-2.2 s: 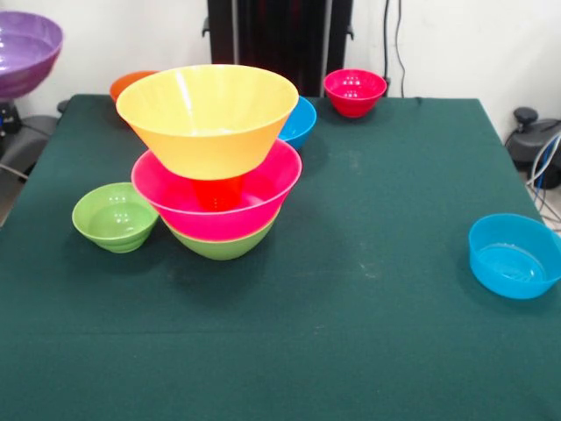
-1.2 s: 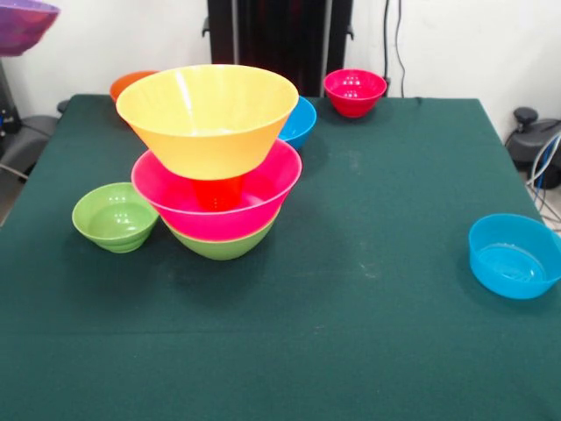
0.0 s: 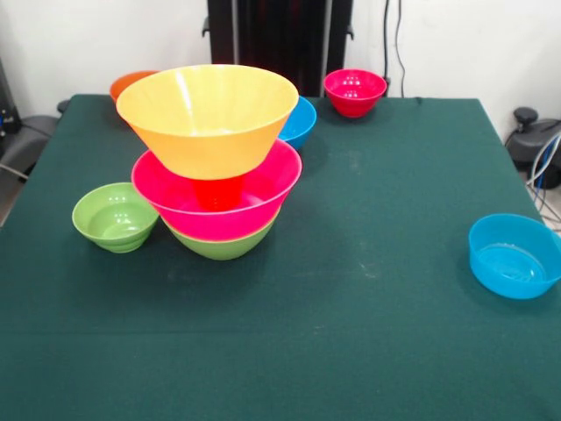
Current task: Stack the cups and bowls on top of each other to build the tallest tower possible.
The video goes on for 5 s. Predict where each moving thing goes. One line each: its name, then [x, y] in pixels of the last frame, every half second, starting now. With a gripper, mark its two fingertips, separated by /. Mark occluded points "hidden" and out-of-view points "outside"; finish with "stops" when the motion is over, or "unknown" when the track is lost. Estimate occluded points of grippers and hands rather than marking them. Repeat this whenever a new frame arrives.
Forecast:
purple bowl: hidden hidden hidden hidden hidden hidden [188, 0] [191, 9] [196, 23] [201, 38] [196, 31]
red robot gripper: outside outside outside outside outside outside outside outside [122, 43]/[134, 25] [128, 56]/[140, 39] [121, 50]/[134, 32]

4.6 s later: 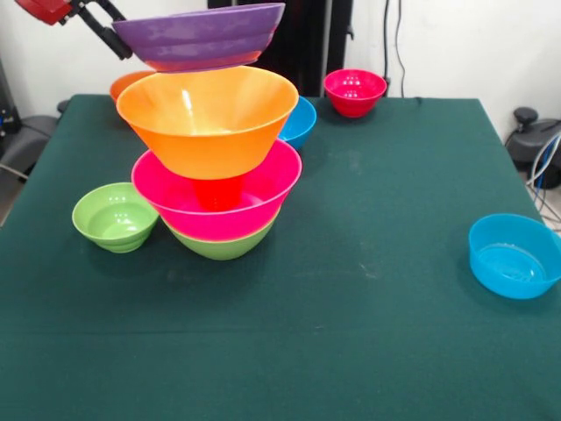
purple bowl: [201, 38] [195, 30] [207, 24] [222, 30] [228, 36] [215, 24] [199, 19] [218, 53] [220, 66] [213, 64] [204, 34]
red robot gripper: [128, 57]/[140, 39] [119, 48]/[132, 31] [127, 44]/[140, 26] [141, 47]/[154, 28] [146, 51]/[159, 32] [130, 42]/[144, 23] [110, 41]/[125, 20] [127, 69]/[141, 48] [131, 82]/[145, 59] [127, 81]/[141, 57] [118, 52]/[132, 27]

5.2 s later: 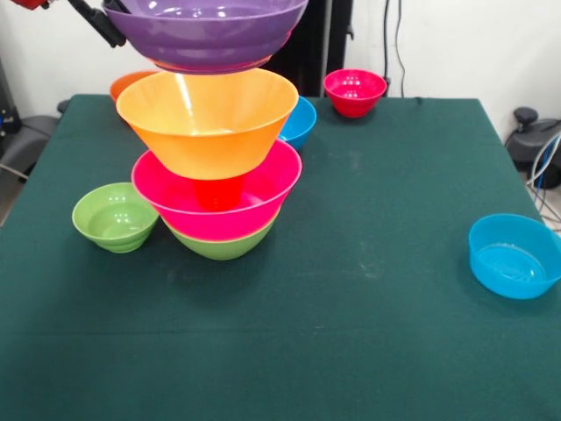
purple bowl: [206, 27] [207, 31] [197, 36] [191, 49] [184, 73] [201, 83] [223, 79] [228, 76] [226, 71] [223, 71] [215, 72]
red robot gripper: [120, 44]/[134, 18] [122, 47]/[136, 21] [112, 50]/[129, 28] [105, 63]/[122, 42] [96, 83]/[113, 61] [118, 95]/[134, 73] [142, 93]/[160, 75] [149, 91]/[166, 73] [146, 86]/[163, 66] [142, 85]/[159, 66] [134, 86]/[153, 68]

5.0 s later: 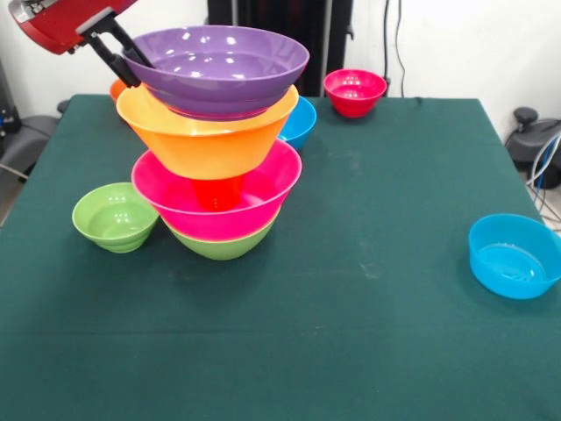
purple bowl: [216, 72] [209, 72] [209, 72] [209, 72] [209, 72] [209, 72] [209, 72] [209, 71] [208, 71] [200, 73] [199, 74]
red robot gripper: [135, 86]/[153, 68] [129, 85]/[147, 68] [129, 85]/[147, 68] [130, 86]/[148, 68] [130, 86]/[148, 68] [130, 86]/[148, 68] [130, 86]/[149, 69] [131, 86]/[150, 69] [130, 86]/[148, 70] [123, 86]/[141, 71] [123, 87]/[140, 73]

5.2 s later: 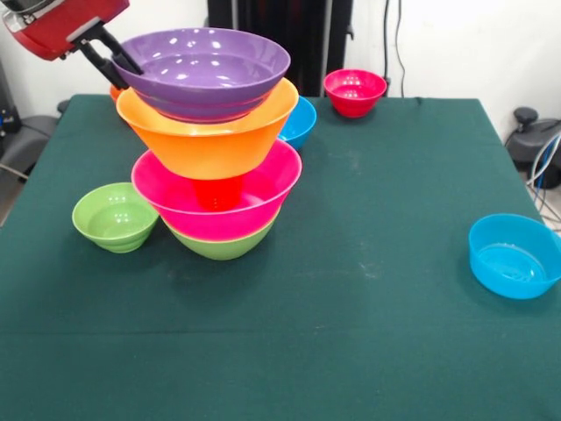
purple bowl: [201, 75] [205, 77] [208, 78] [210, 82] [214, 99] [217, 119] stops
red robot gripper: [125, 88]/[142, 74] [131, 91]/[147, 76] [134, 93]/[151, 79] [137, 96]/[153, 83] [136, 105]/[162, 85] [131, 111]/[170, 81] [131, 111]/[170, 81] [129, 108]/[169, 78] [121, 99]/[163, 69] [107, 91]/[152, 62] [86, 99]/[133, 68]

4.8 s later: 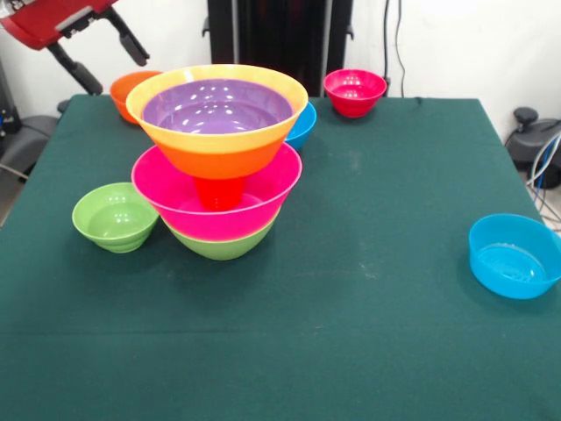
red robot gripper: [99, 93]/[146, 63] [66, 109]/[115, 76] [39, 115]/[92, 87] [39, 140]/[89, 112] [49, 168]/[96, 140] [57, 186]/[102, 160] [62, 200]/[106, 174] [56, 213]/[96, 189] [63, 222]/[101, 200] [69, 225]/[106, 203] [70, 226]/[108, 204]

